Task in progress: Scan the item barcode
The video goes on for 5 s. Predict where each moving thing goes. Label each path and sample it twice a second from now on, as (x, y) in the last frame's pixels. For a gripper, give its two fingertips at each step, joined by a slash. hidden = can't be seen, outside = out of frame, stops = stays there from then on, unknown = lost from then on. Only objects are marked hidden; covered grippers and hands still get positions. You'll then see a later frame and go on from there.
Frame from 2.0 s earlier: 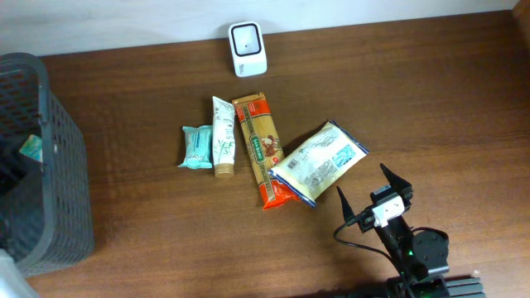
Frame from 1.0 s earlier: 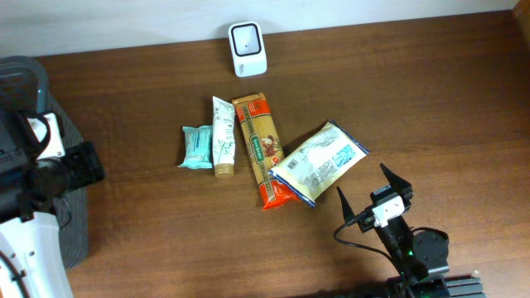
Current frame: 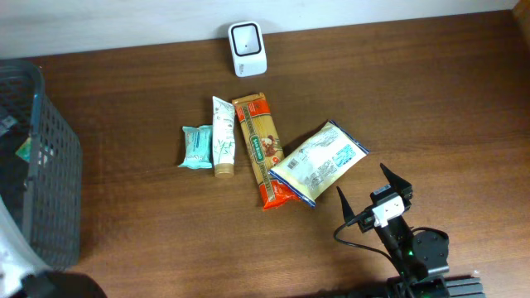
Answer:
small teal tissue pack: (33, 151) (35, 152) (37, 152) hidden (126, 98) (212, 163) (182, 214) stops
left gripper: outside outside outside (10, 128)/(15, 145) (121, 96)/(130, 118) (213, 150)/(214, 175) (215, 150)/(217, 174) (215, 154)/(215, 172) (202, 150)/(201, 181) stops

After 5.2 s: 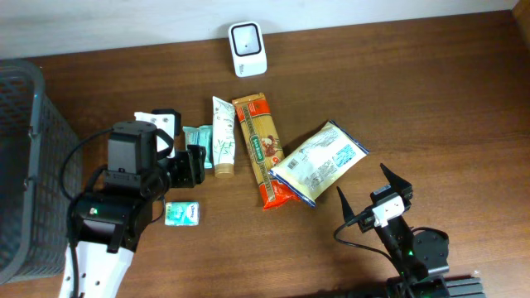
left gripper: (205, 147)/(204, 179) (204, 144)/(203, 177) (197, 133)/(197, 167) (153, 128)/(157, 163) (118, 136)/(130, 169) (122, 144)/(132, 177) stops
right gripper: (338, 187)/(381, 164) (338, 187)/(381, 164) (338, 187)/(381, 164) (338, 187)/(381, 164) (338, 187)/(381, 164) (338, 186)/(381, 163) (334, 177)/(377, 148) (301, 158)/(326, 137) (289, 139)/(295, 132) (340, 132)/(346, 129) (324, 147)/(331, 142)

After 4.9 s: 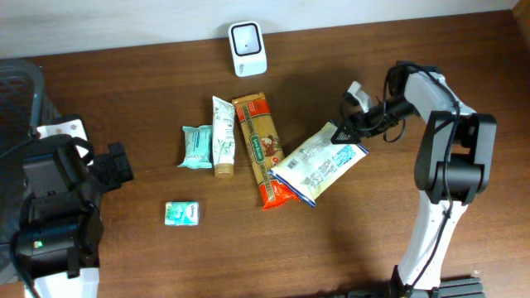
cream snack bag with blue edges: (319, 162) (313, 169) (335, 155) (354, 149) (358, 156) (341, 149) (341, 116) (315, 70) (275, 28) (262, 17) (256, 21)
right gripper: (331, 141)/(338, 137) (321, 146)/(327, 142) (347, 128)/(353, 124) (365, 128)/(369, 124) (362, 149)/(365, 145) (356, 143)/(359, 139) (361, 116)/(363, 113) (332, 72)/(335, 69) (277, 28)/(281, 27) (260, 14)/(265, 14) (255, 16)/(260, 16)

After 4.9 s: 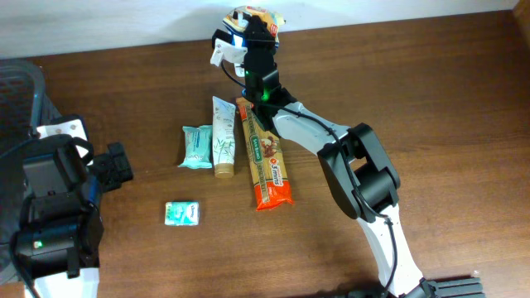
cream snack bag with blue edges: (254, 22) (263, 17) (359, 63) (402, 107) (403, 116) stops
orange spaghetti packet: (265, 151) (265, 151) (265, 151) (265, 151) (265, 151) (265, 151) (265, 151) (264, 152) (287, 147) (312, 156) (285, 169)
right gripper: (253, 17)/(258, 17) (263, 11)/(267, 11) (380, 61)/(383, 57) (419, 107)/(422, 103) (445, 112)/(421, 84) (334, 117)/(327, 102) (243, 147)/(270, 139) (259, 139)/(274, 126) (280, 131)/(293, 124) (292, 150)/(313, 142) (267, 163)/(287, 147)

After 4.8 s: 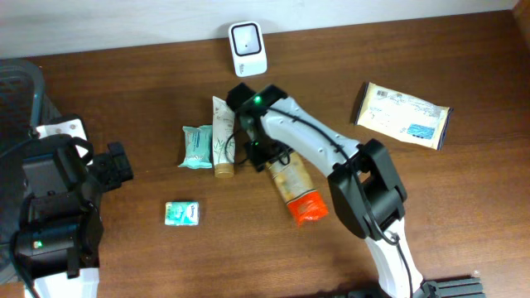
orange spaghetti packet: (286, 168) (284, 171) (283, 172) (282, 168) (281, 166) (281, 165) (280, 167) (280, 169) (279, 167) (277, 163) (276, 162)
right gripper: (260, 170)/(288, 157) (279, 152)/(286, 132) (282, 174)/(286, 151) (289, 175)/(286, 146) (276, 179)/(291, 160) (271, 183)/(294, 168) (276, 186)/(292, 168) (282, 190)/(290, 167) (280, 188)/(292, 169) (274, 186)/(296, 174) (266, 175)/(291, 162)

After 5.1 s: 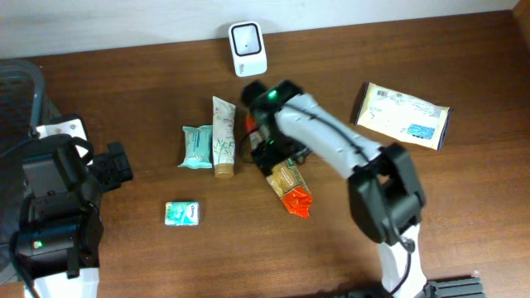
orange spaghetti packet: (276, 162) (277, 161) (280, 116) (284, 70) (282, 45) (270, 48) (278, 50) (340, 60) (408, 121) stops
right gripper: (264, 172)/(290, 158) (271, 190)/(295, 171) (276, 143)/(296, 129) (280, 95)/(297, 88) (280, 65)/(294, 61) (272, 61)/(284, 55) (278, 62)/(291, 54) (335, 83)/(353, 79) (376, 119)/(393, 109) (286, 102)/(294, 84) (209, 151)/(232, 142)

